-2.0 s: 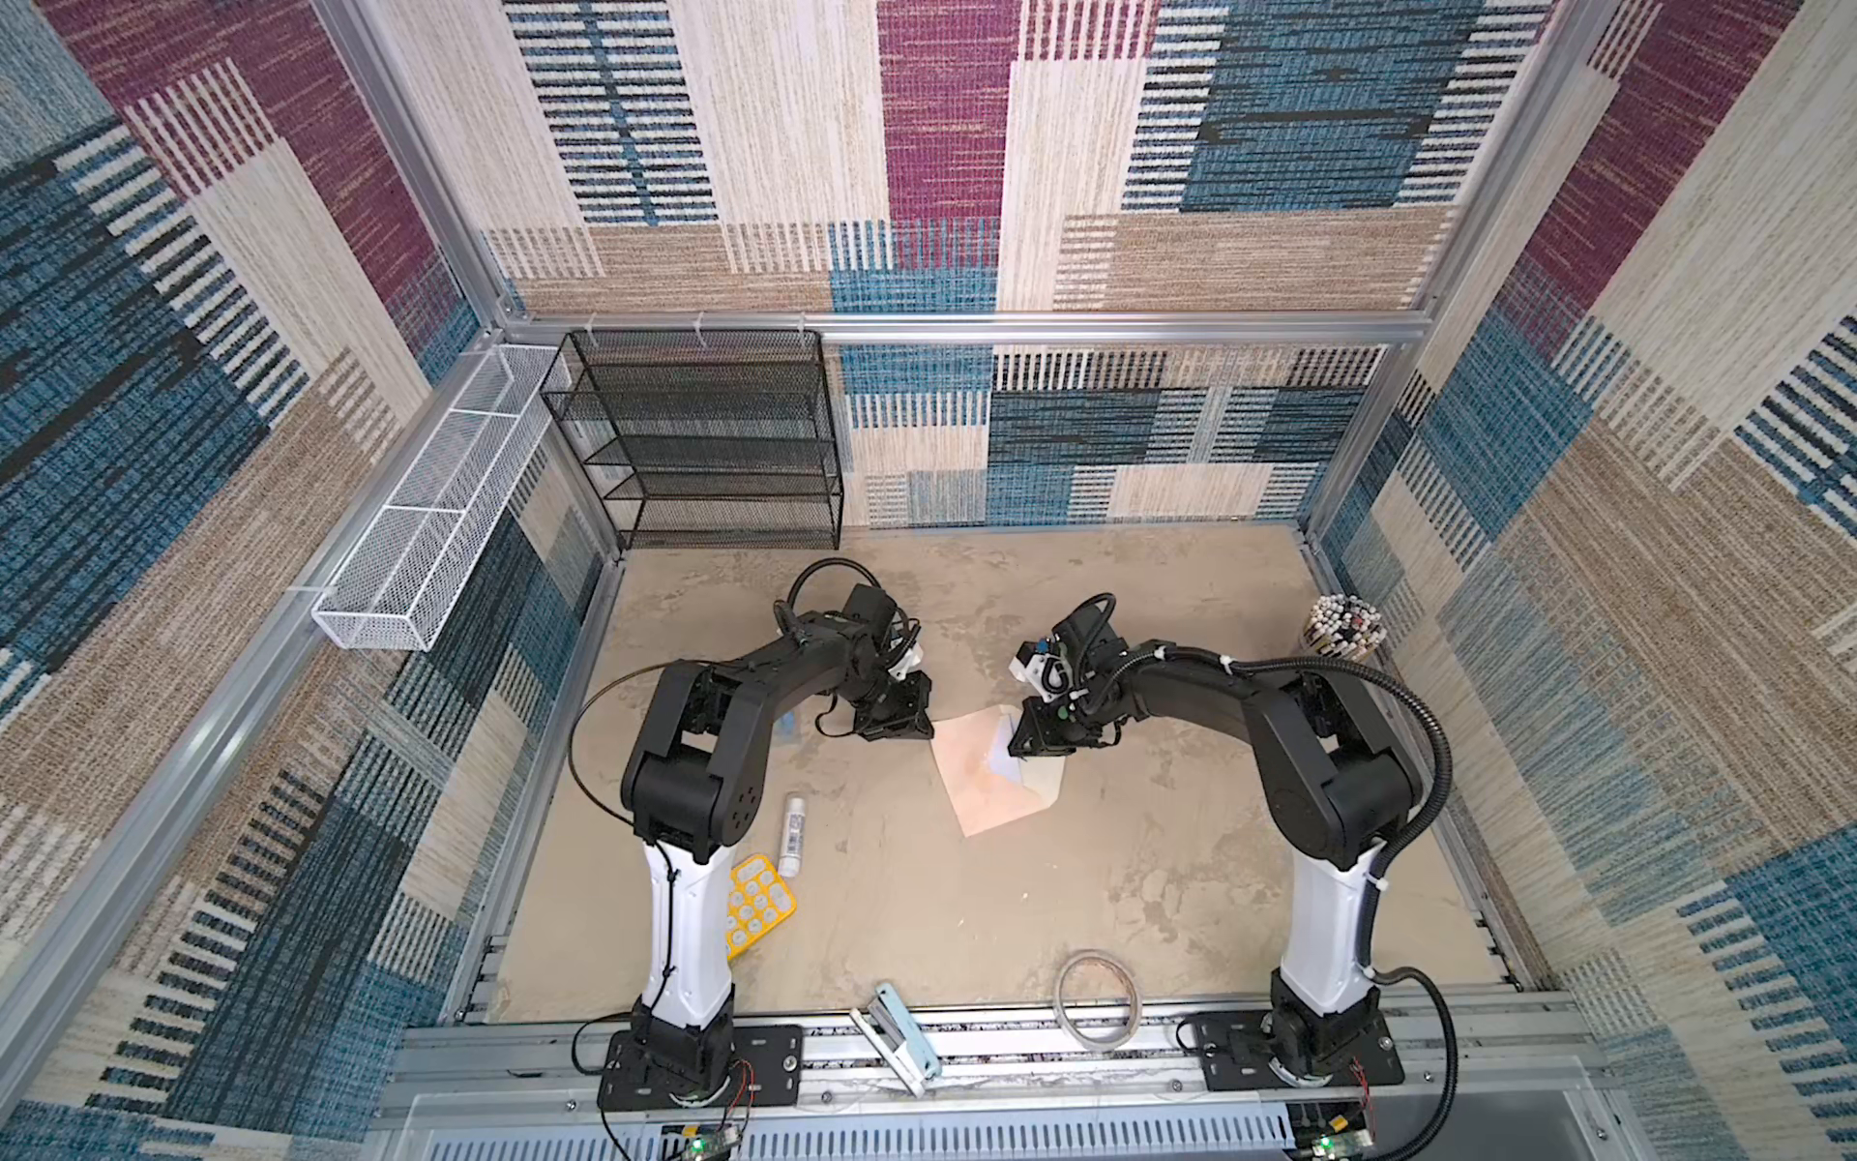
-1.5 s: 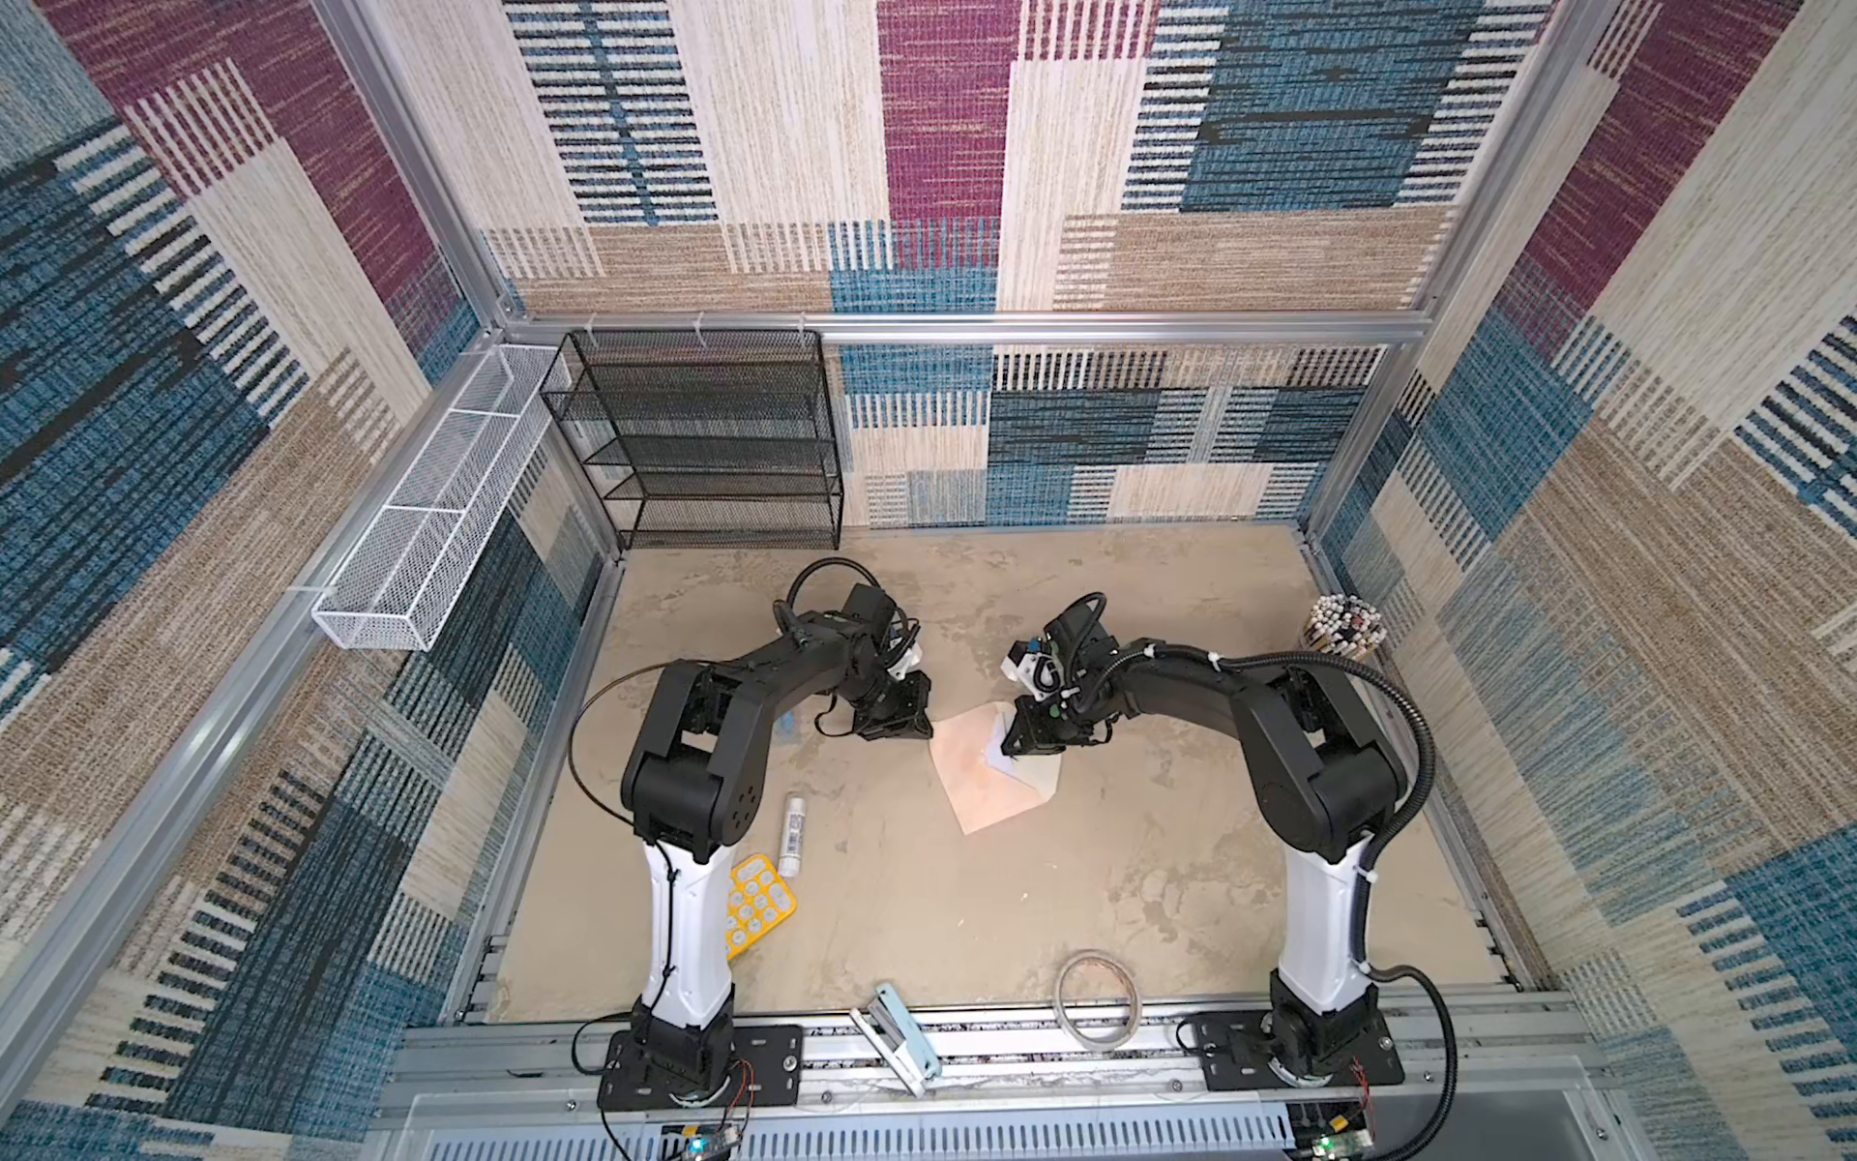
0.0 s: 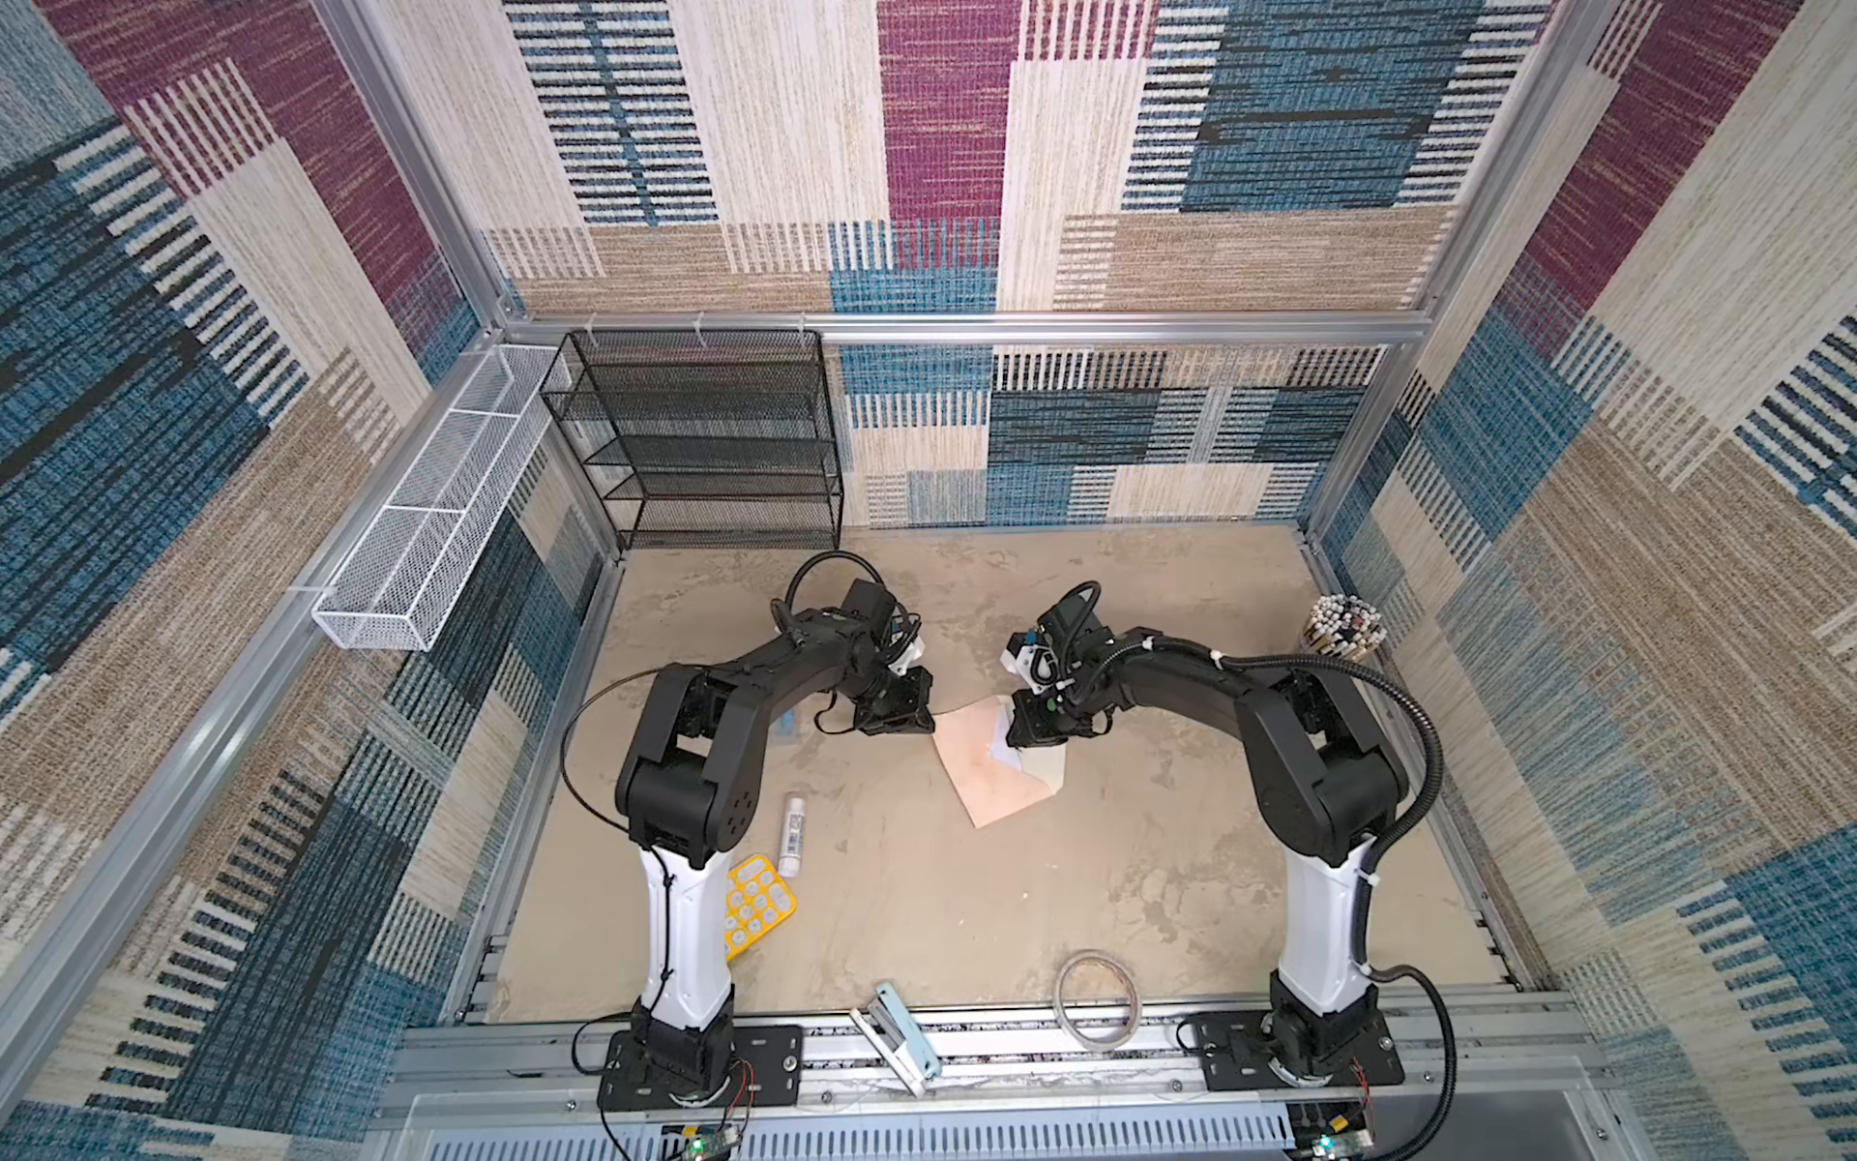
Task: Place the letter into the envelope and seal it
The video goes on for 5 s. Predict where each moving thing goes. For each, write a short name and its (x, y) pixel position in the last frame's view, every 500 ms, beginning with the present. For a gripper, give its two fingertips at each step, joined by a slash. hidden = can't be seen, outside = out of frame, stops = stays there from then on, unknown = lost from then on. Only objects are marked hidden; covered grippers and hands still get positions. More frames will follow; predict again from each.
robot's left gripper: (934, 729)/(935, 729) (935, 729)/(936, 729) (937, 729)/(937, 729) (906, 719)/(928, 716) (937, 722)/(938, 722) (925, 737)/(926, 737) (925, 737)/(925, 737) (920, 737)/(923, 736) (900, 767)/(923, 758) (922, 787)/(943, 773) (939, 780)/(945, 775)

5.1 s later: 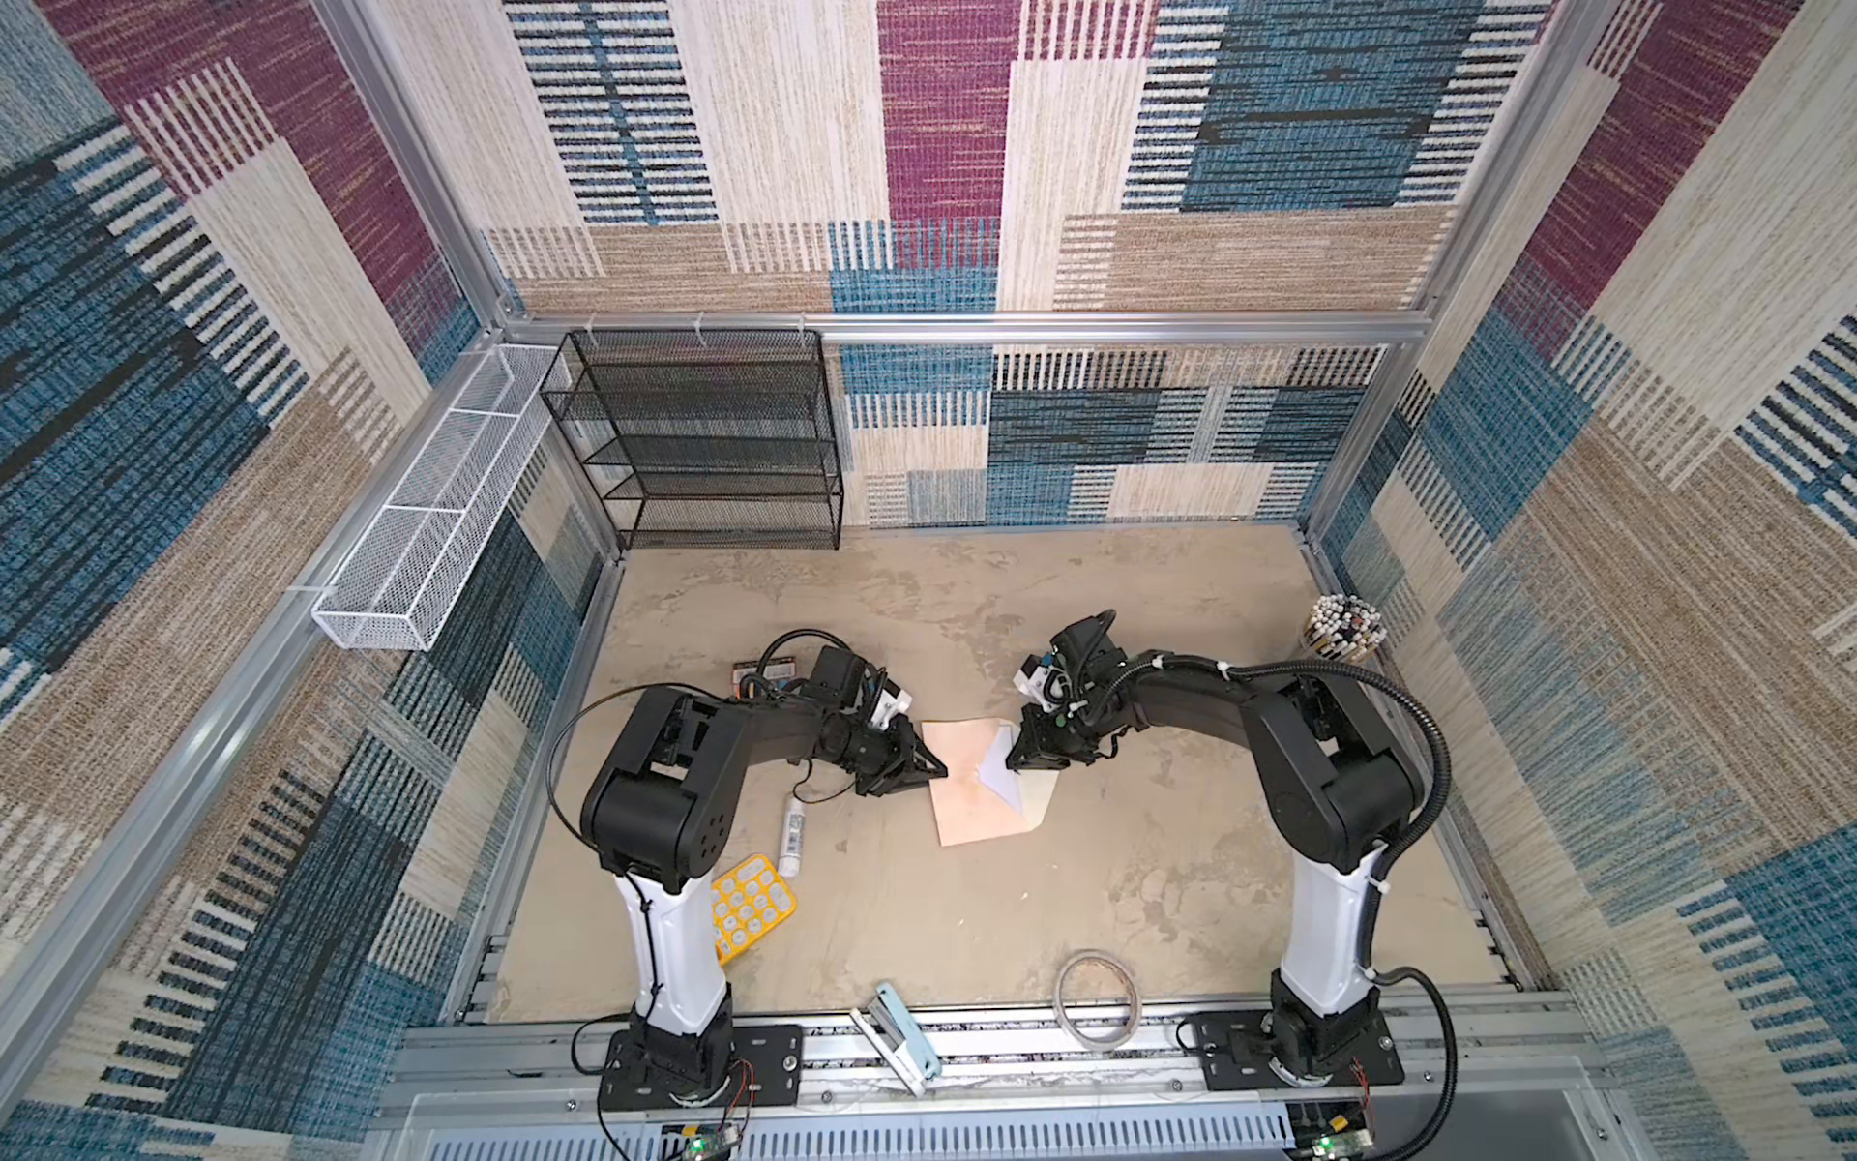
robot's left gripper: (939, 780)/(946, 775) (935, 787)/(944, 780) (939, 786)/(940, 785) (939, 776)/(943, 773) (941, 773)/(944, 770) (940, 768)/(952, 757) (939, 767)/(956, 752) (949, 762)/(964, 749) (951, 757)/(966, 742) stops

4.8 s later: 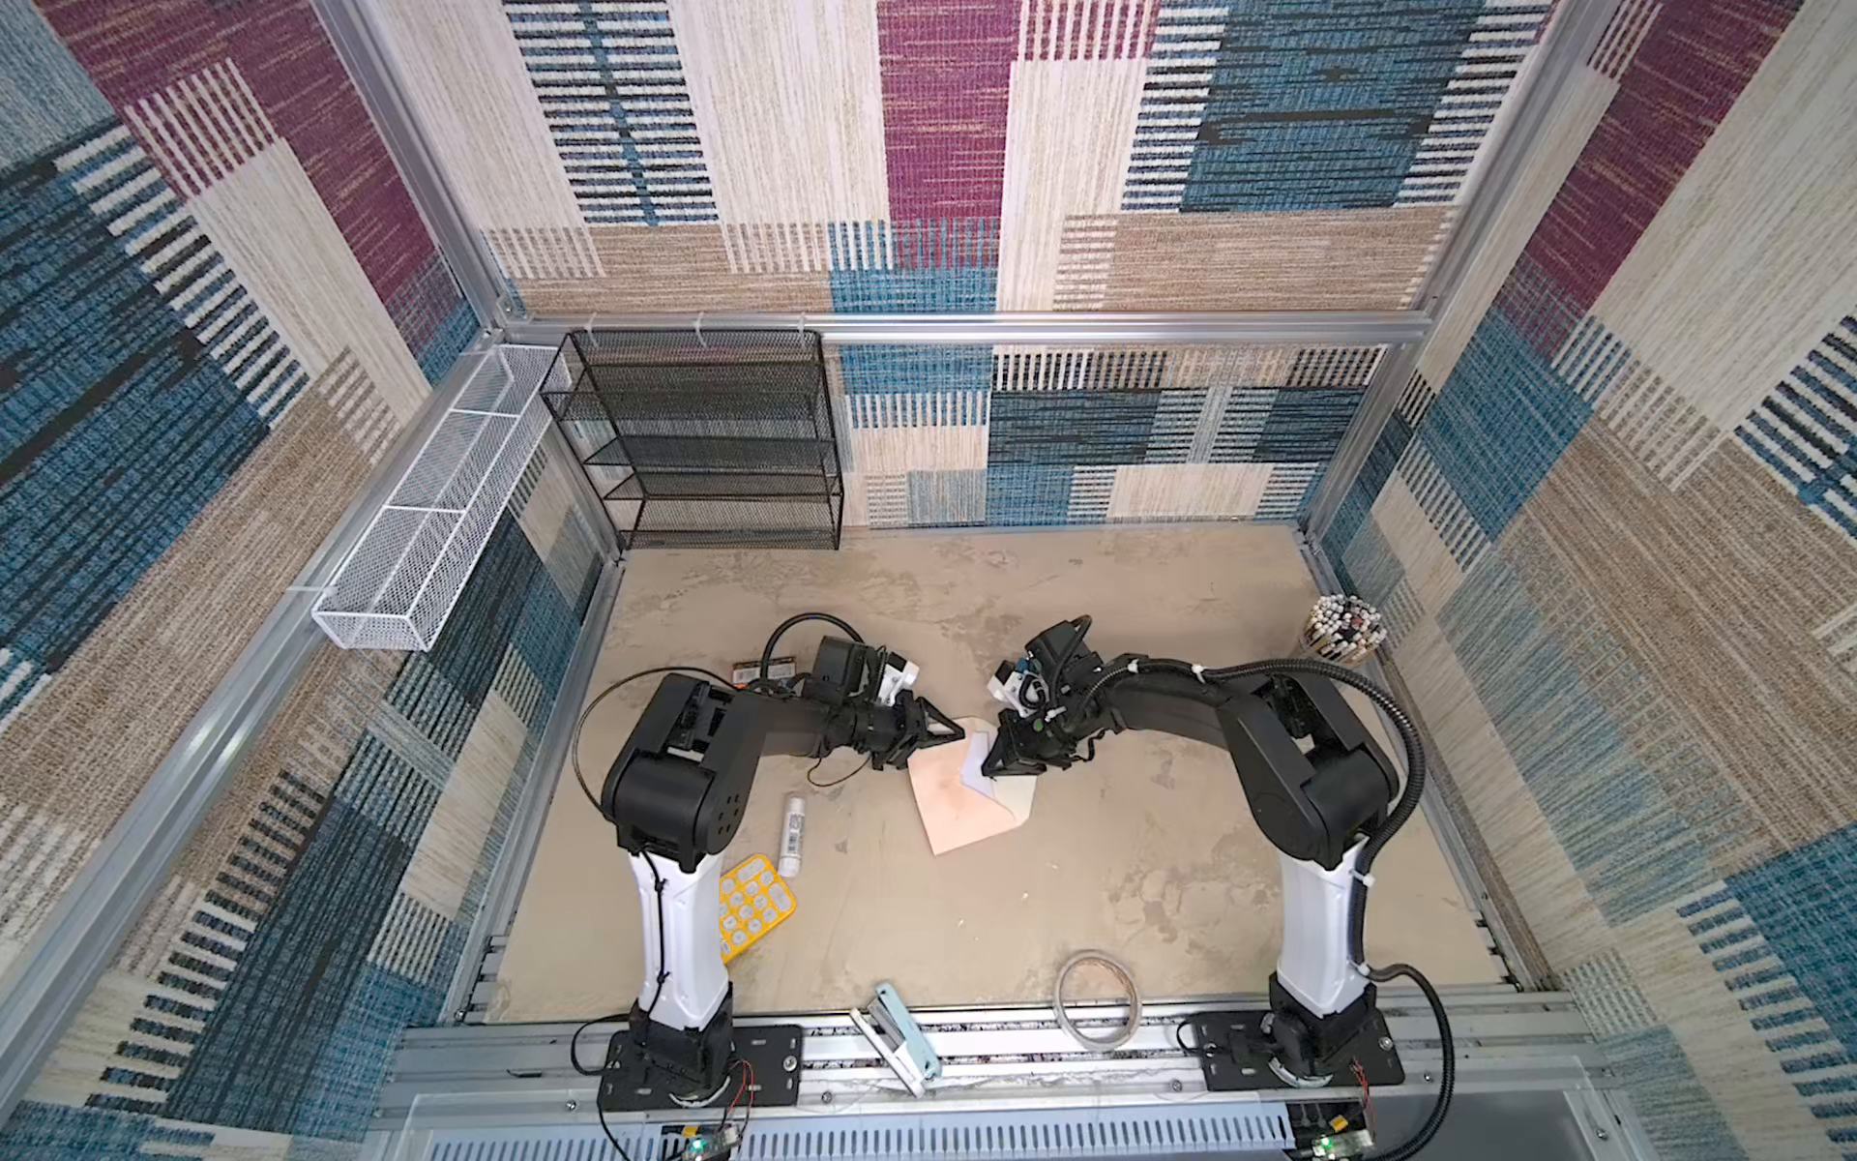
robot's left gripper: (951, 748)/(963, 735) (927, 735)/(954, 713) (891, 742)/(926, 723) (884, 787)/(915, 768) (908, 770)/(923, 759) (937, 746)/(952, 735) (926, 735)/(951, 717) (918, 769)/(944, 751) (940, 767)/(950, 758) stops
robot's right gripper: (984, 771)/(985, 771) (989, 752)/(1005, 754) (1025, 720)/(1049, 723) (1020, 743)/(1045, 746) (1035, 754)/(1036, 754) (1058, 760)/(1073, 765) (1039, 735)/(1064, 741) (1017, 769)/(1037, 773) (1011, 778)/(1026, 781) (1016, 777)/(1017, 777) (1032, 769)/(1032, 769)

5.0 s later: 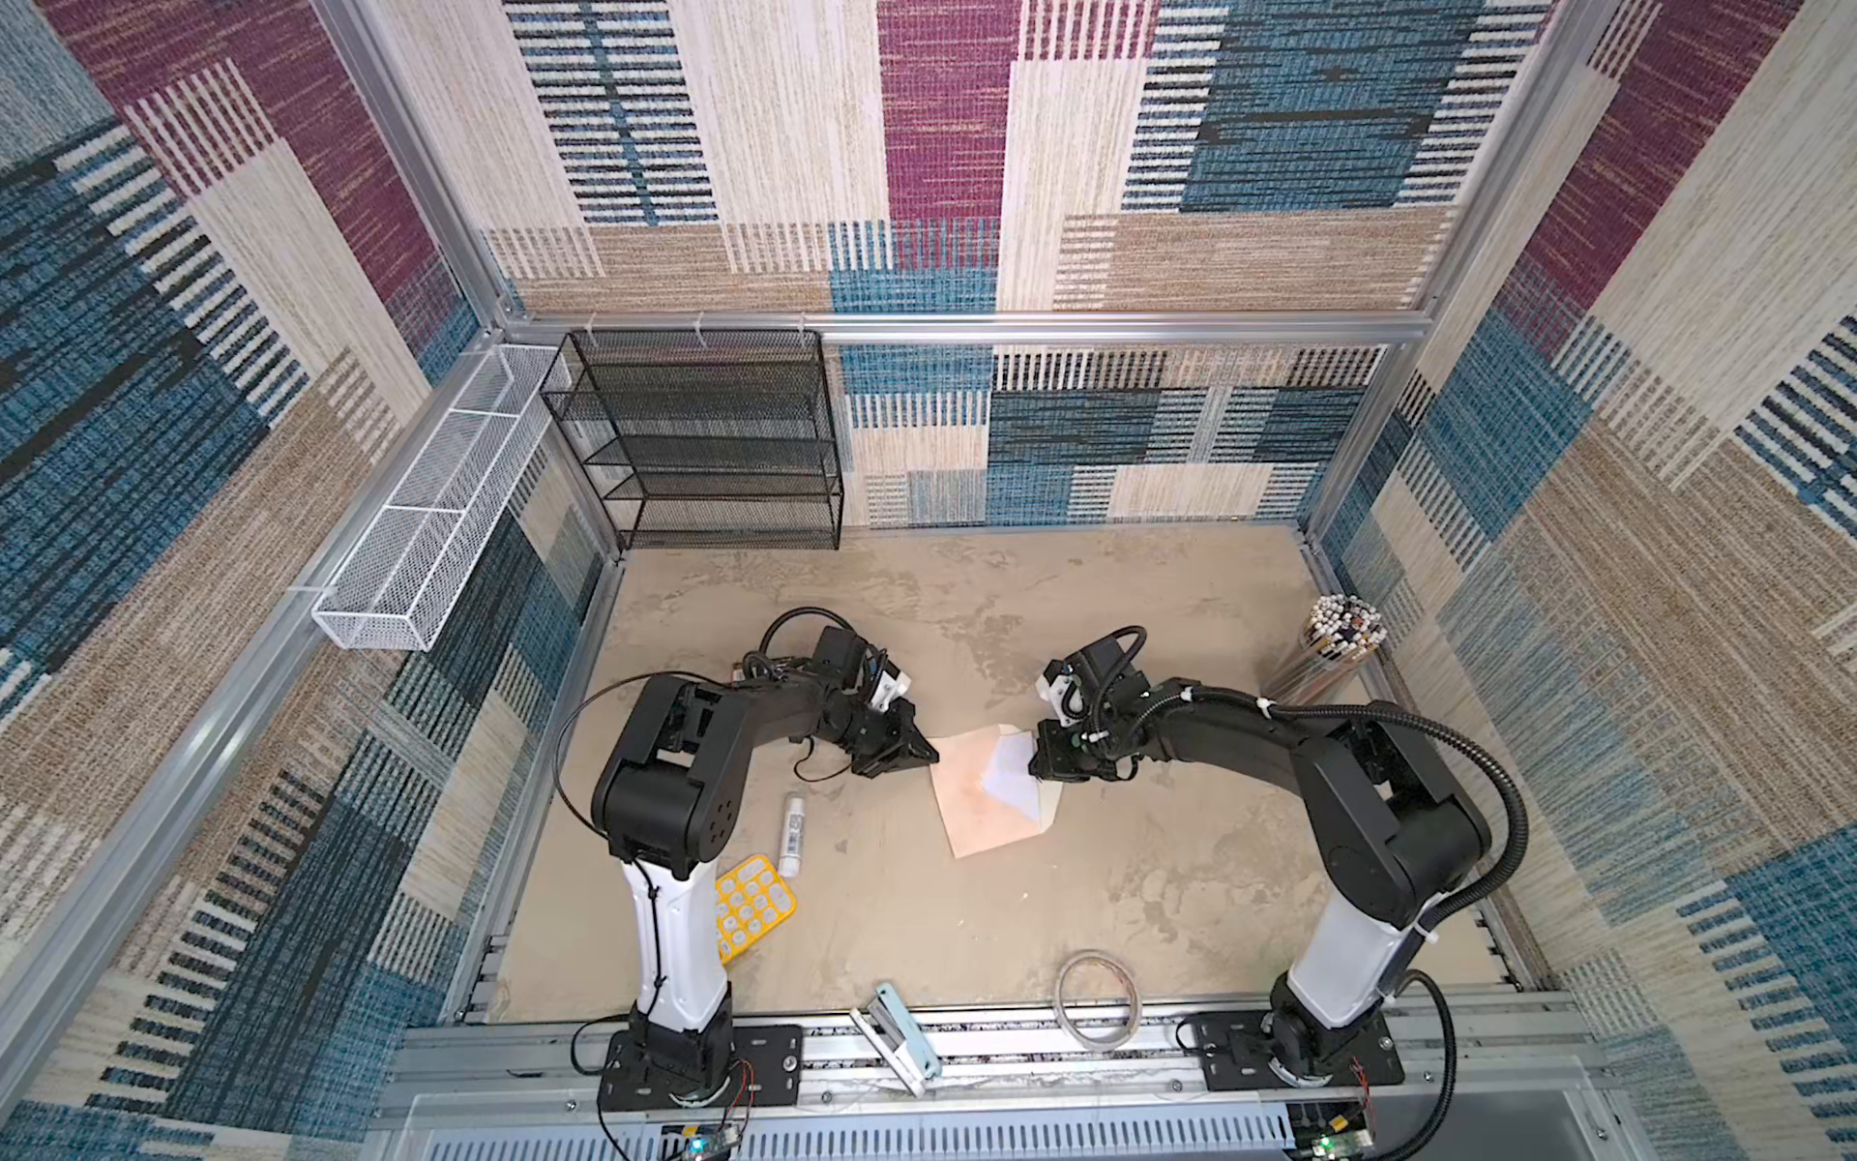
robot's left gripper: (937, 760)/(939, 759) (936, 759)/(944, 754) (942, 755)/(947, 751) (950, 743)/(962, 733) (963, 734)/(973, 726) (972, 738)/(975, 735) (975, 739)/(980, 735) (977, 739)/(978, 739) (978, 739)/(978, 739) (978, 739)/(978, 738) (962, 727)/(985, 712)
robot's right gripper: (1032, 769)/(1032, 769) (1028, 771)/(1029, 771) (1021, 770)/(1022, 770) (1018, 772)/(1019, 772) (1016, 775)/(1017, 775) stops

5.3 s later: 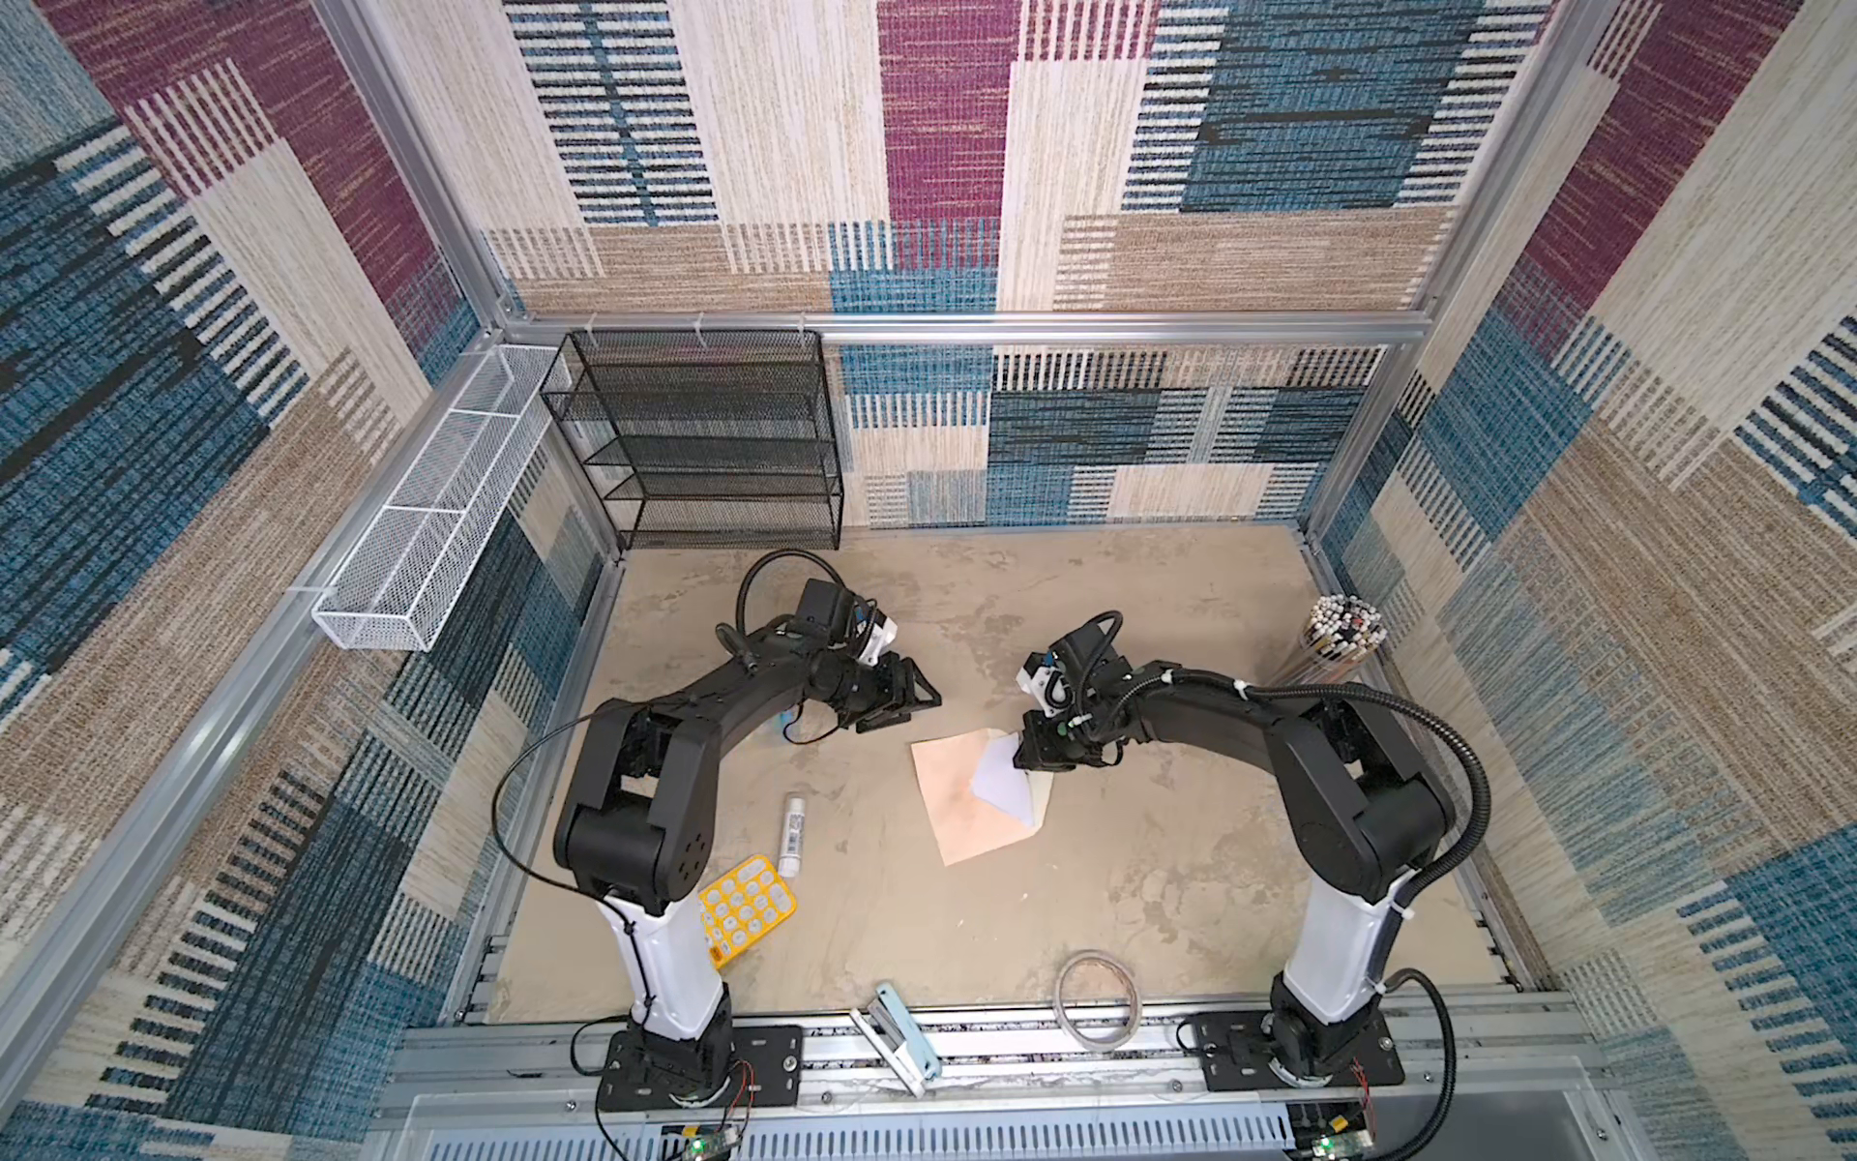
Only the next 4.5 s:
robot's left gripper: (912, 717)/(942, 703) (919, 780)/(932, 774) (939, 780)/(947, 776) (937, 786)/(950, 778) (925, 803)/(944, 790) (949, 784)/(954, 780) stops

